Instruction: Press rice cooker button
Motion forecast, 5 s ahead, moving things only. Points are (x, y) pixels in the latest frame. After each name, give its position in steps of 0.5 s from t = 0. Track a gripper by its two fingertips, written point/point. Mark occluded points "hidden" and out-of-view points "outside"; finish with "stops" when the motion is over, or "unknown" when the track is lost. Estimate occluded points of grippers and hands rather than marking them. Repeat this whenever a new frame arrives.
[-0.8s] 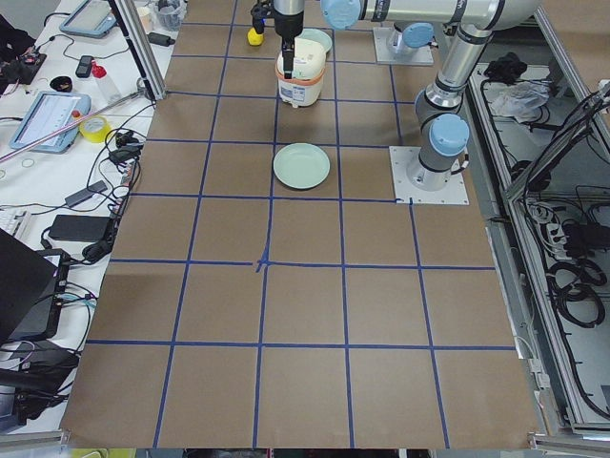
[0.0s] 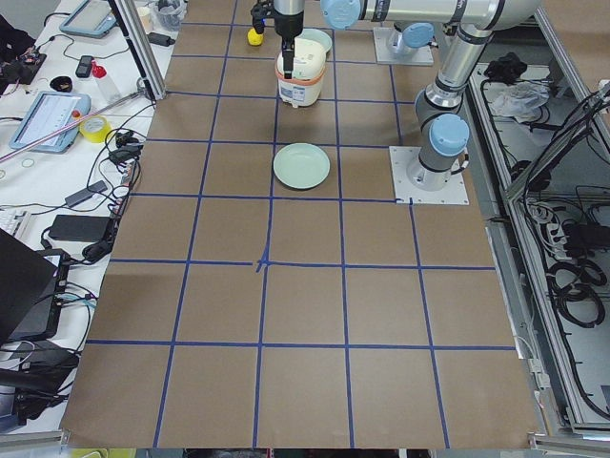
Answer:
right gripper: outside outside outside outside outside (300, 31)/(300, 29) (301, 33)/(301, 31) (303, 38)/(303, 36) (304, 43)/(304, 41) (303, 40)/(303, 38) (300, 29)/(300, 27)

